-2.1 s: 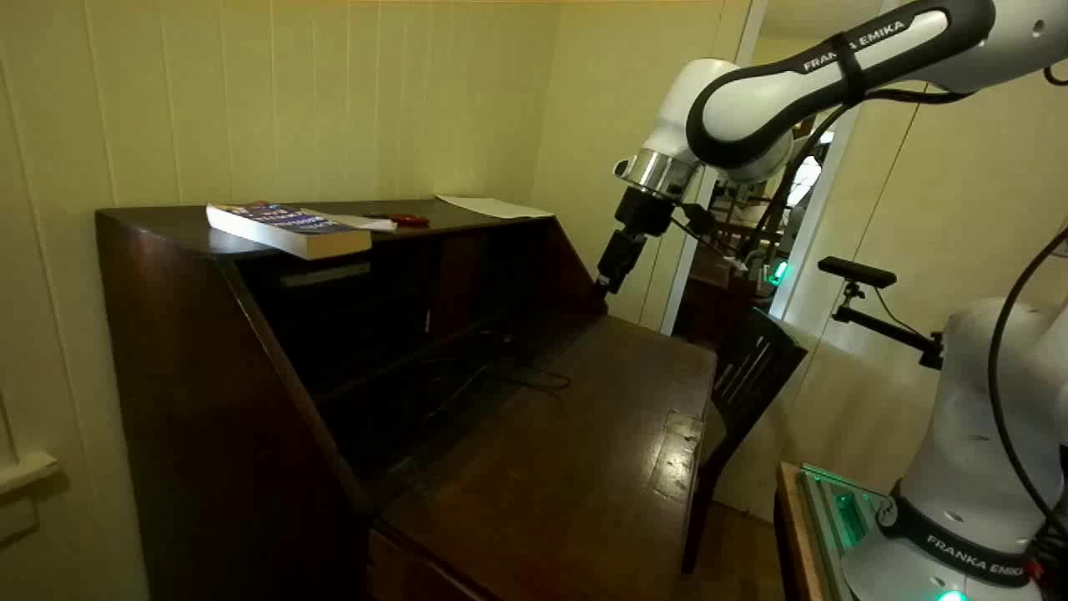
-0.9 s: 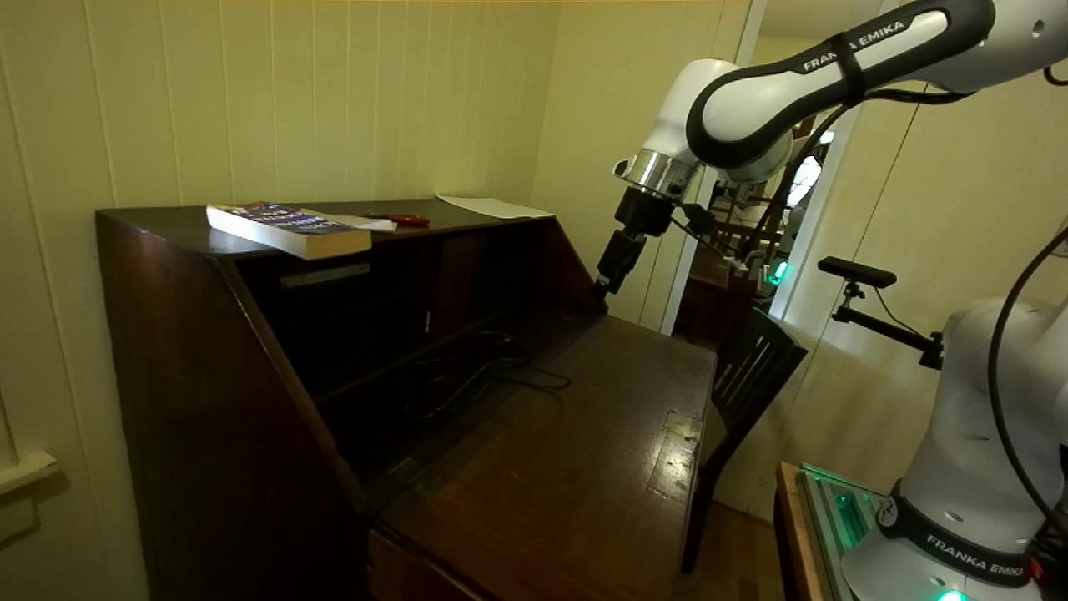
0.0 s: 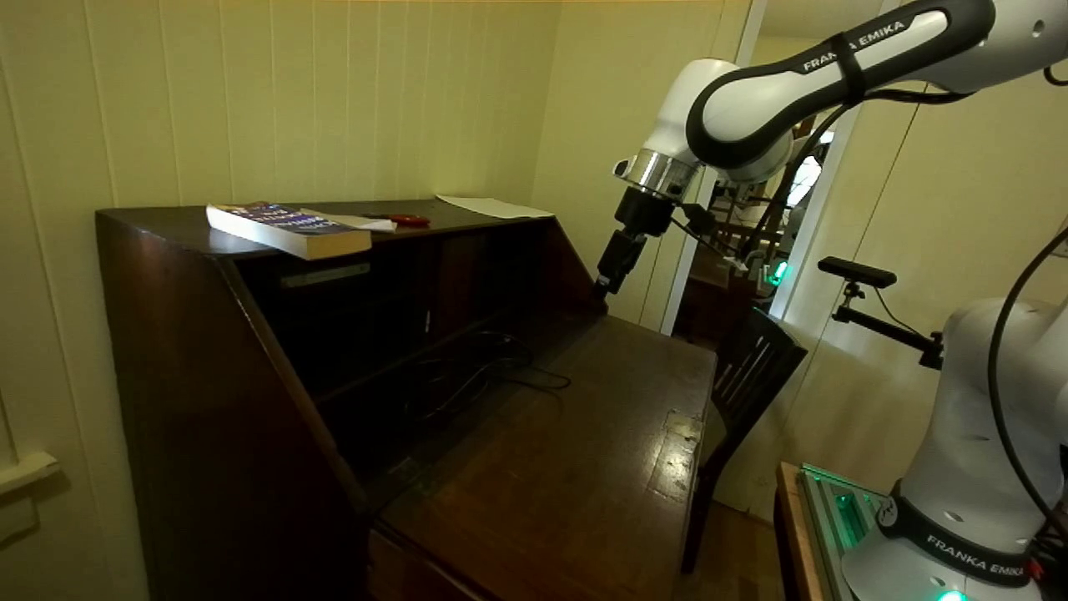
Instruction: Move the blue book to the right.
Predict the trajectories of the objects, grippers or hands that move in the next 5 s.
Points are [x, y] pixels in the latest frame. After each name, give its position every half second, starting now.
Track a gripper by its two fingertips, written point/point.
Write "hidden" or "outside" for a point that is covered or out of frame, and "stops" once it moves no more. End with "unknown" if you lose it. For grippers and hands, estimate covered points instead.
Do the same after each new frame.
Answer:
gripper: [610, 291]/[596, 298] [610, 291]/[596, 298] [610, 291]/[596, 298] [591, 269]/[565, 262] [533, 198]/[496, 174] [488, 181]/[446, 151] [467, 202]/[428, 165] [432, 242]/[395, 203] [396, 248]/[355, 207] [385, 254]/[344, 215] [369, 253]/[329, 214]

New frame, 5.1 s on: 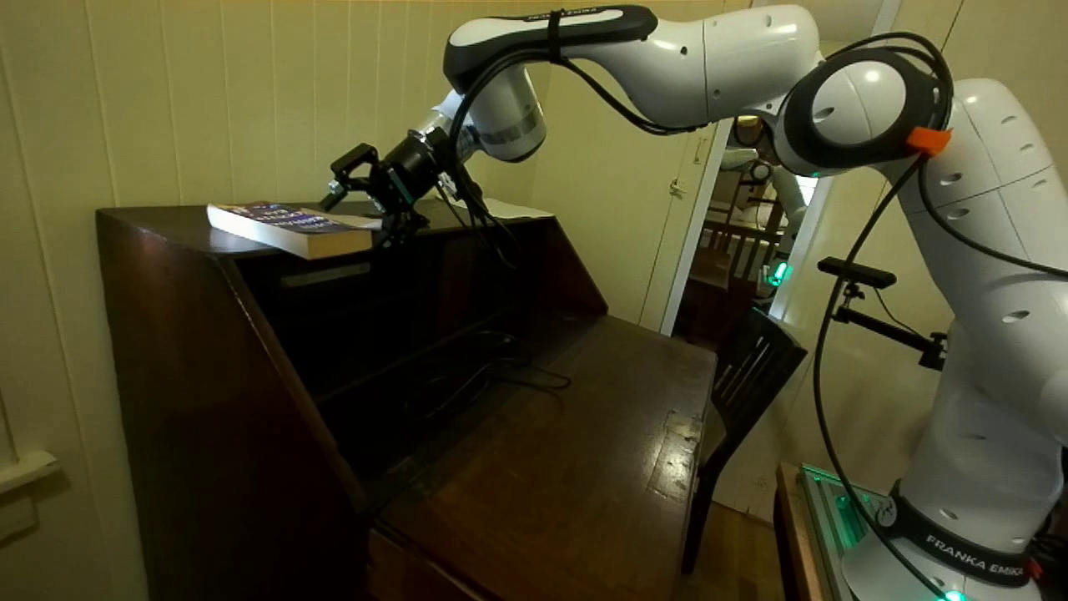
blue paperback book: [289, 229] [291, 217] [322, 220] [396, 245] [471, 270] [513, 282] [534, 283] [554, 282] [575, 281] [567, 284] [555, 286]
gripper: [367, 254]/[327, 214] [347, 253]/[325, 230] [360, 179]/[347, 163] [450, 161]/[438, 151] [518, 238]/[502, 235] [555, 285]/[537, 284] [563, 278]/[546, 275] [580, 286]/[563, 283] [588, 278]/[573, 274] [576, 282]/[562, 277] [566, 286]/[553, 282]

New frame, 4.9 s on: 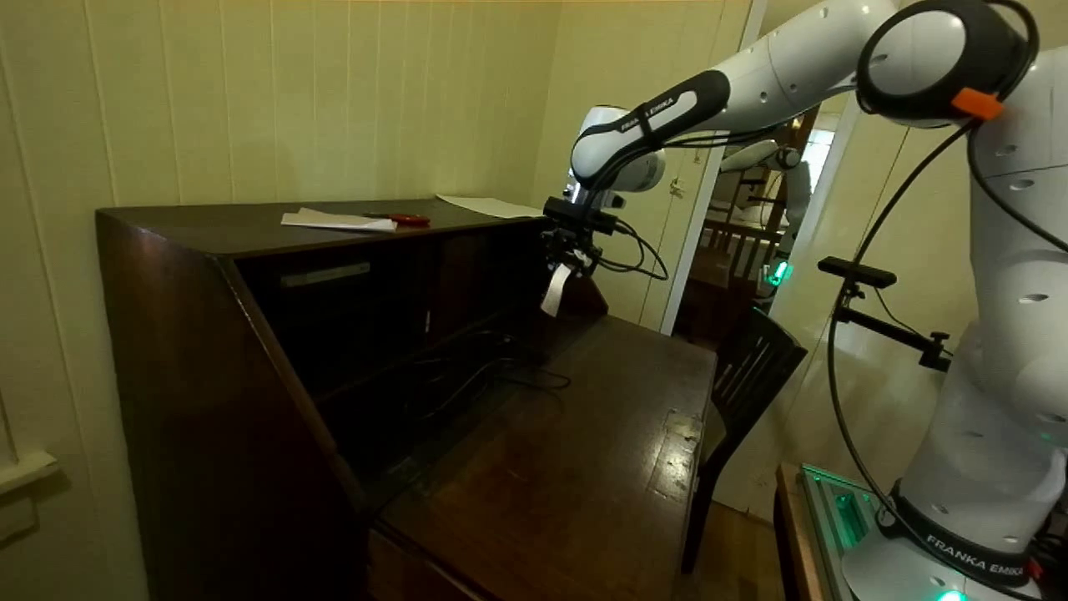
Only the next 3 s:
blue paperback book: [559, 287] [545, 284] [531, 283] [523, 300] [534, 311] [546, 322] [554, 331]
gripper: [568, 284]/[555, 280] [554, 279]/[542, 275] [541, 278]/[529, 274] [531, 292]/[519, 290] [532, 300]/[518, 297] [541, 291]/[512, 287] [559, 274]/[524, 270]

